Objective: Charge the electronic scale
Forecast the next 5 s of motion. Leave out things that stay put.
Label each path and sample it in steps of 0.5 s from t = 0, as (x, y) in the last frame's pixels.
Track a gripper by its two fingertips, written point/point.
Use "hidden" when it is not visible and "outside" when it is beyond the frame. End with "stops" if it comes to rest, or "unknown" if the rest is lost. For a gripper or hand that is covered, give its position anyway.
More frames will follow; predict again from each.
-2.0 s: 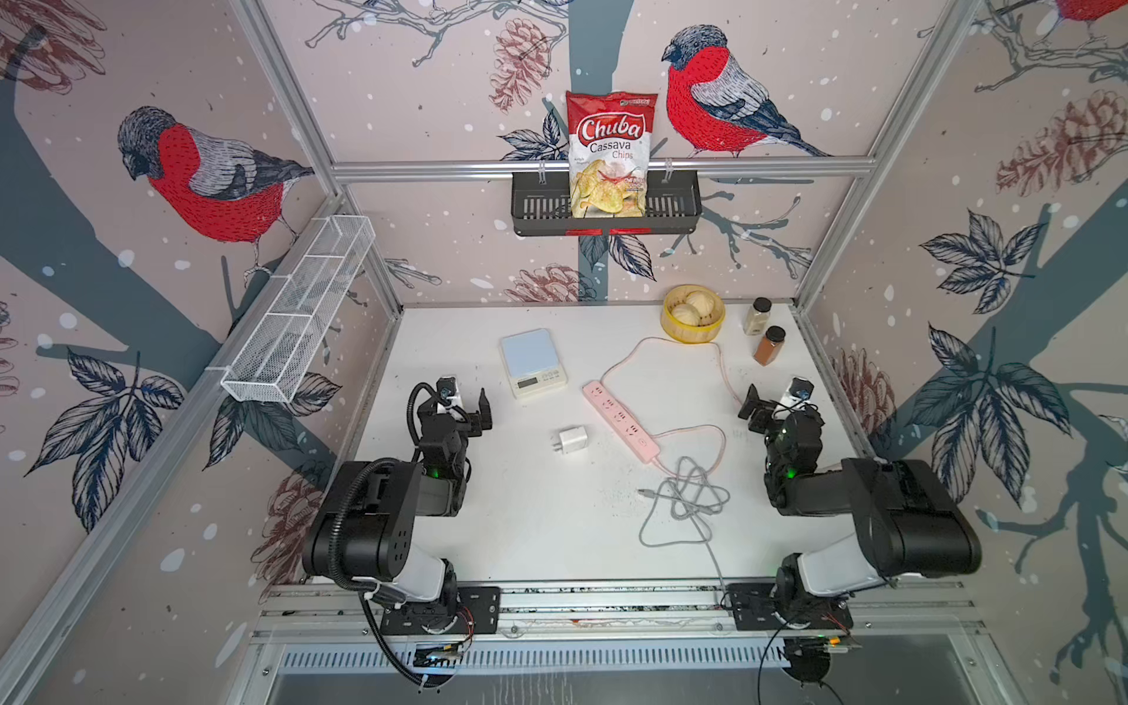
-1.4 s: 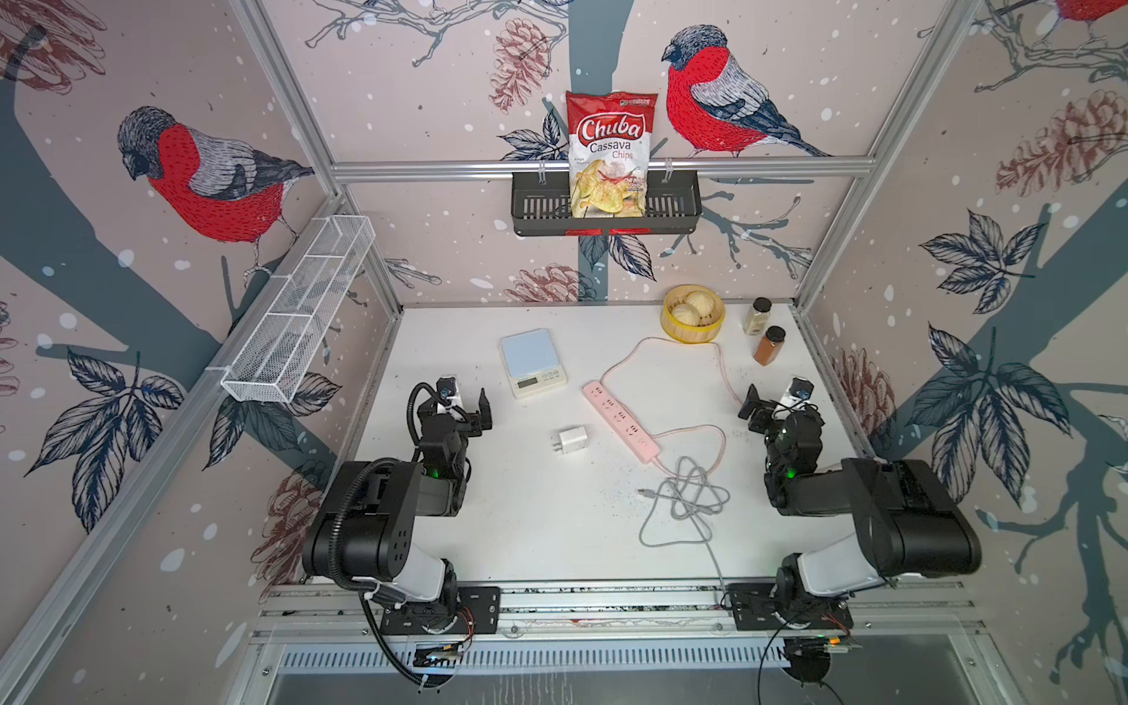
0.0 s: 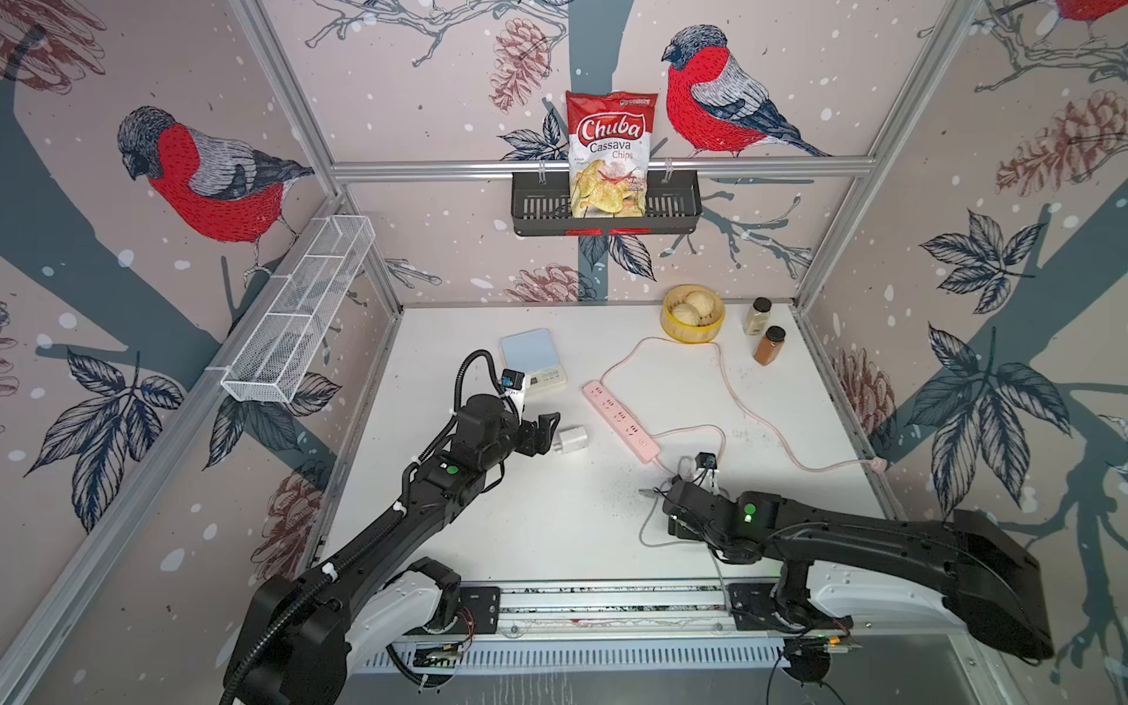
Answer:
grey charging cable: (684, 504) (680, 479) (677, 474) (675, 469) (675, 468) (673, 467) (668, 474) (662, 484) (659, 490) stops
robot's left gripper: (524, 406)/(558, 415) (523, 418)/(556, 426) (571, 434)/(592, 450) (630, 441)/(643, 462) (641, 447)/(650, 462) (647, 443)/(648, 444) (623, 439)/(624, 440) (616, 449)/(616, 451) stops
robot's right gripper: (670, 510)/(704, 514) (692, 473)/(695, 473) (667, 458)/(688, 456) (686, 449)/(705, 448) (683, 451)/(700, 448) (684, 439)/(702, 435) (657, 450)/(675, 424) (637, 470)/(645, 441) (629, 458)/(630, 453) stops

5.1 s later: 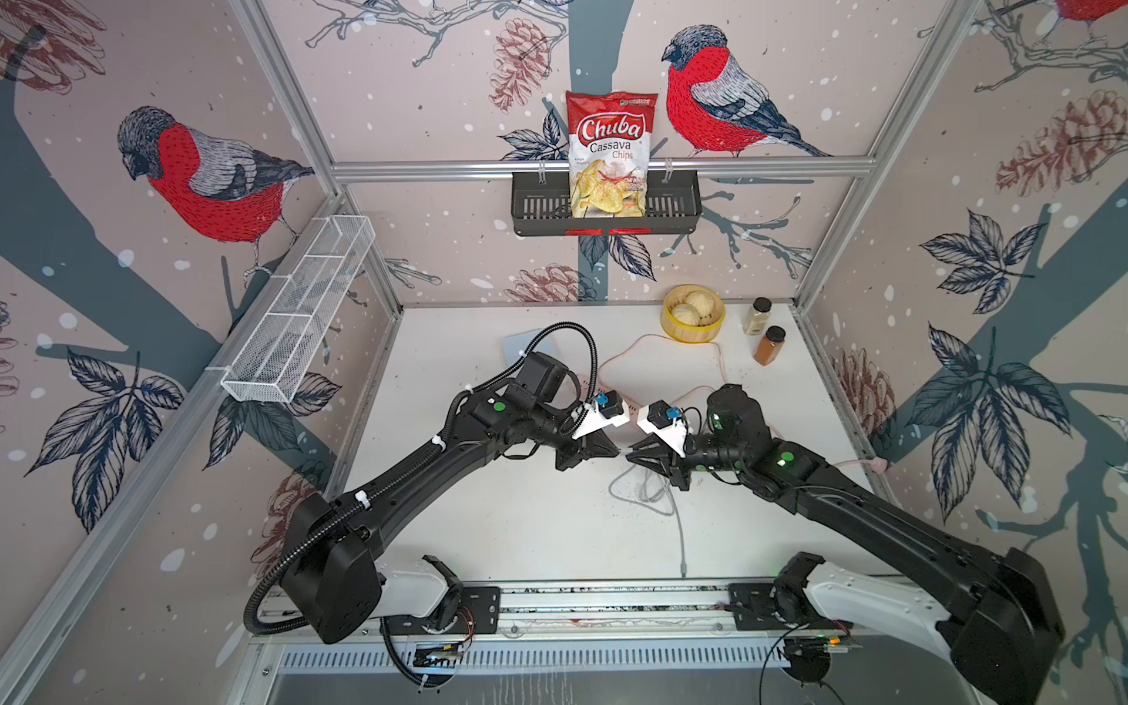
white charger plug: hidden (571, 439) (571, 439) (571, 439) (571, 439) (573, 436) (575, 437) (585, 452) stops
robot's left gripper: (616, 450)/(616, 451) (600, 421)/(609, 461) (551, 416)/(573, 445) (553, 426)/(569, 448) (559, 429)/(569, 447) (565, 433)/(570, 443) (567, 432)/(569, 445) (579, 447)/(578, 461) stops

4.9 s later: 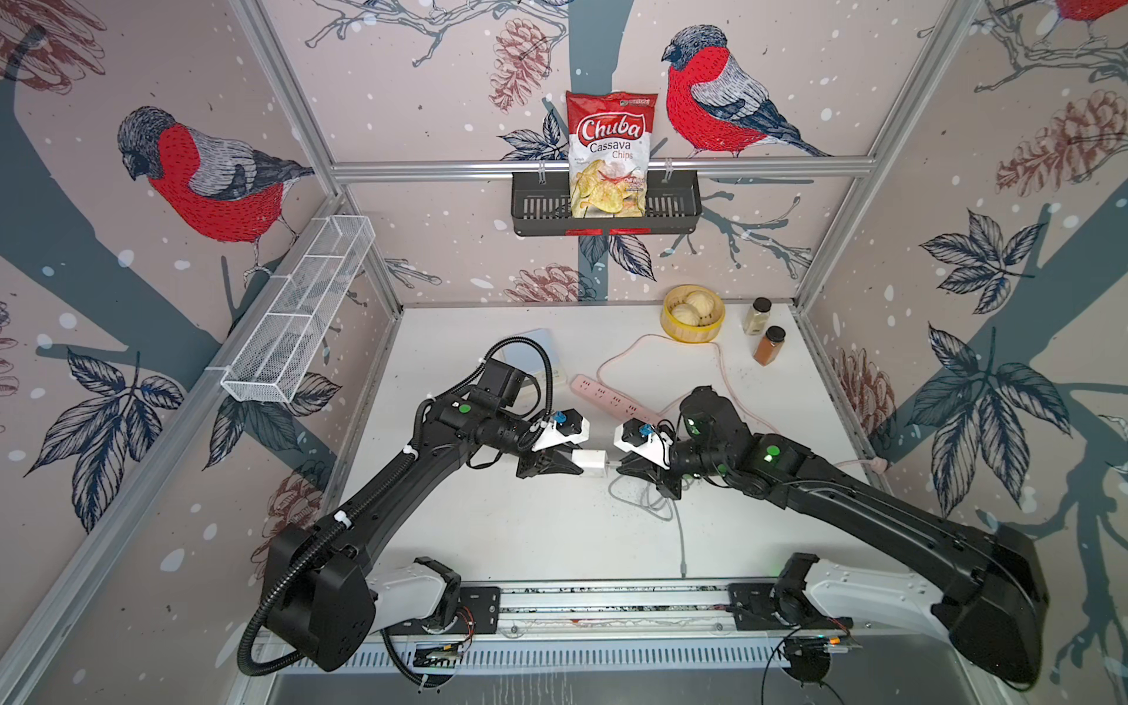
white charger plug: (587, 458) (588, 461) (591, 458) (592, 455) (592, 453) (592, 445) (590, 442) (618, 421) (666, 384) (649, 392) (633, 400)
grey charging cable: (656, 499) (656, 499) (656, 498) (656, 497) (656, 497) (656, 494) (656, 493) (675, 481) (707, 460) (701, 456) (694, 451)
robot's left gripper: (583, 453)/(581, 467) (582, 456)/(581, 471) (586, 452)/(585, 467) (588, 450)/(587, 465) (589, 450)/(589, 465) (585, 437)/(585, 452) (585, 437)/(585, 452) (573, 406)/(581, 458) (546, 378)/(575, 411) (538, 374)/(574, 391) (543, 373)/(577, 384)
robot's right gripper: (618, 470)/(618, 465) (616, 474)/(616, 469) (616, 467)/(617, 463) (617, 465)/(618, 460) (614, 467)/(615, 462) (618, 468)/(628, 424) (595, 455)/(599, 429) (612, 419)/(616, 404) (656, 384)/(665, 372) (628, 394)/(635, 383) (627, 402)/(634, 391)

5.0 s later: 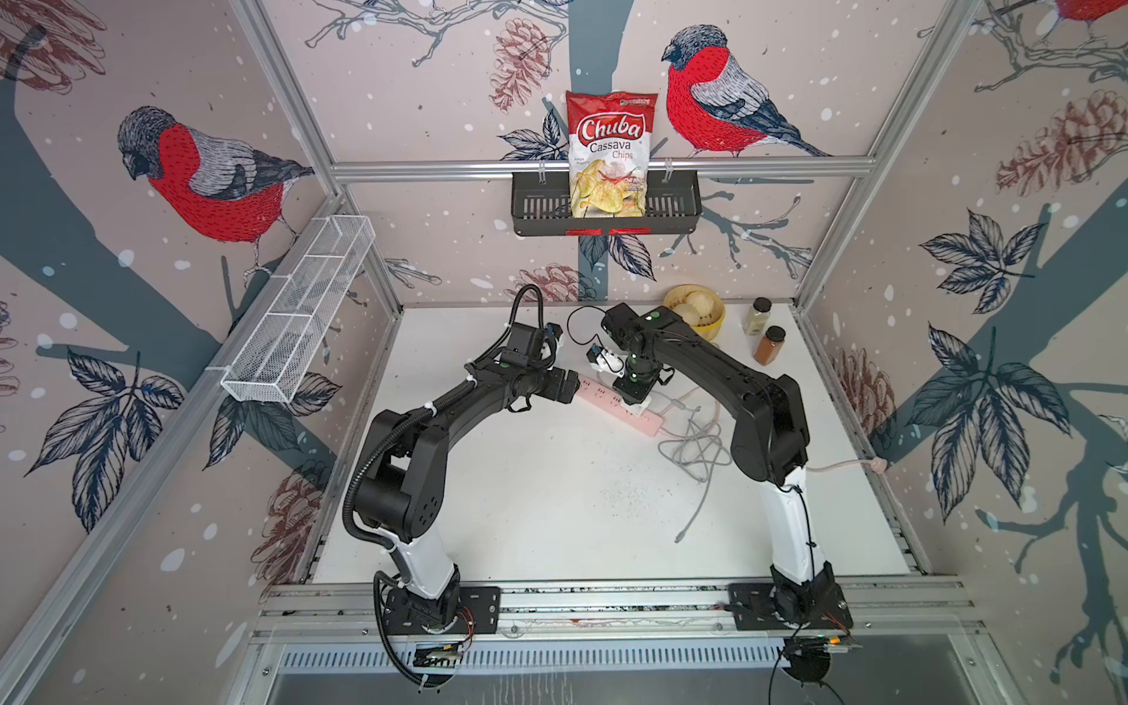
white charger plug: (633, 400) (639, 399) (649, 401) (657, 403) stops
pink power strip: (617, 405) (619, 406) (621, 407) (625, 410) (641, 425) stops
robot's left gripper: (543, 373)/(577, 384) (550, 377)/(581, 386) (571, 372)/(596, 379) (578, 392)/(601, 400) (586, 408)/(610, 416) (585, 410)/(609, 418) (585, 412)/(609, 421) stops
robot's right gripper: (627, 402)/(634, 391) (622, 398)/(631, 390) (628, 397)/(641, 396) (648, 396)/(662, 400) (648, 401)/(661, 406) (660, 405)/(673, 410) (652, 403)/(666, 407) (655, 403)/(669, 408) (658, 405)/(672, 409) (656, 410)/(670, 415) (657, 397)/(671, 401)

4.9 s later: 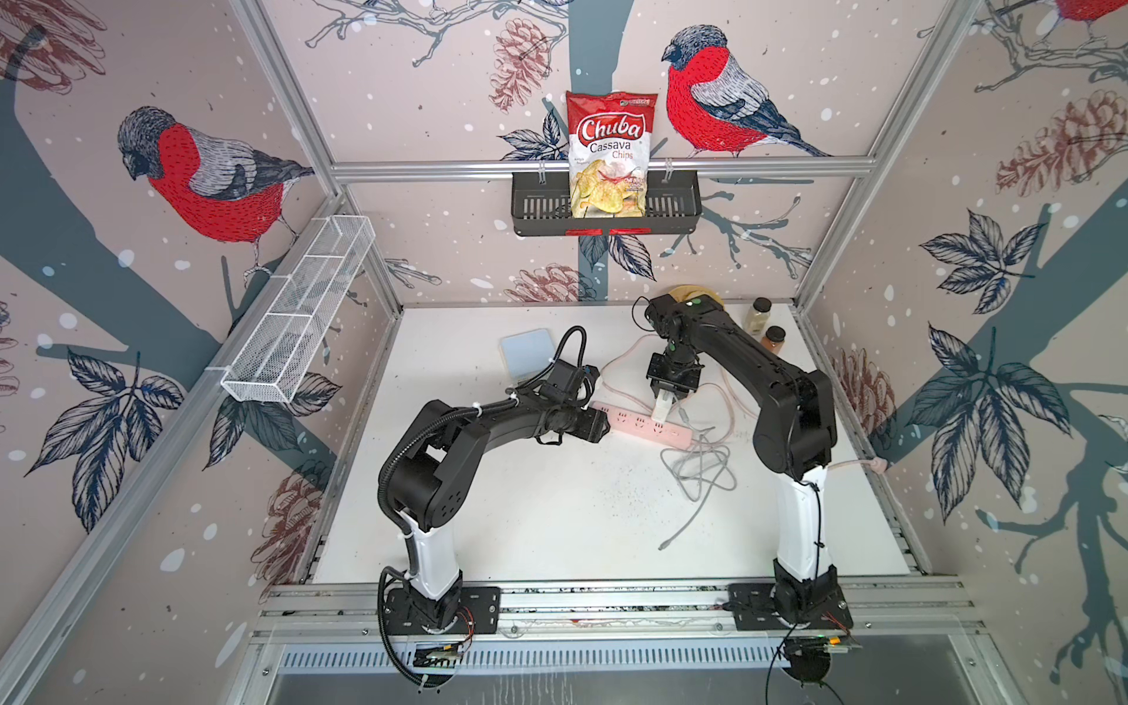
white charger plug: (663, 405) (665, 412) (670, 405) (665, 414) (663, 405) (661, 411) (663, 411) (663, 412) (663, 412) (661, 417) (660, 430)

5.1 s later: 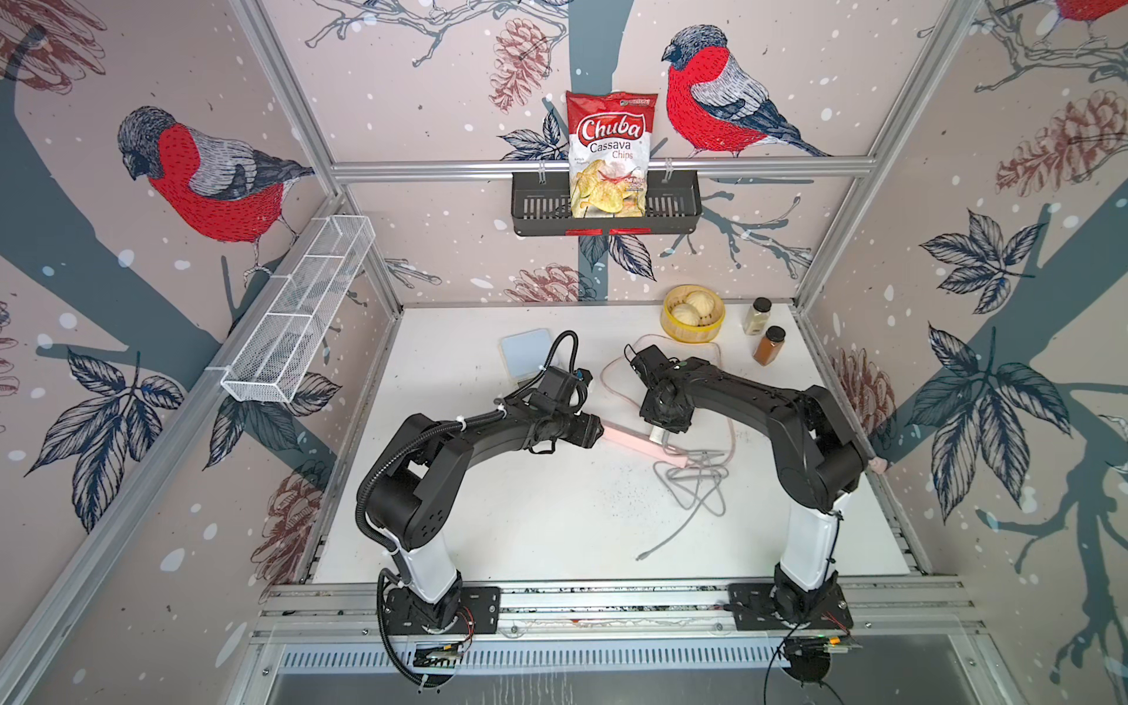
white charger plug: (659, 434) (641, 421) (641, 421) (647, 414) (656, 402) hidden hidden (656, 402) stops
pink power strip: (640, 442) (626, 432) (624, 428) (631, 425) (641, 411) stops
grey charging cable: (693, 483) (675, 472) (675, 472) (675, 472) (675, 469) (675, 467) (675, 467) (677, 467) (674, 464) (671, 460) (659, 448)
robot's left gripper: (578, 422)/(602, 431) (565, 398)/(596, 408) (564, 435)/(587, 443) (617, 426)/(628, 430) (605, 423)/(617, 427) (583, 459)/(597, 467) (605, 494)/(620, 514) (633, 521)/(643, 541) (642, 531)/(643, 534) (632, 494)/(633, 496) (602, 467)/(603, 469)
robot's right gripper: (654, 419)/(667, 424) (633, 352)/(674, 371) (691, 377)/(726, 395) (671, 420)/(691, 422) (659, 454)/(679, 454) (653, 439)/(664, 438) (648, 436)/(657, 435) (668, 410)/(679, 410) (680, 411)/(693, 412) (662, 418)/(682, 409) (624, 462)/(639, 432)

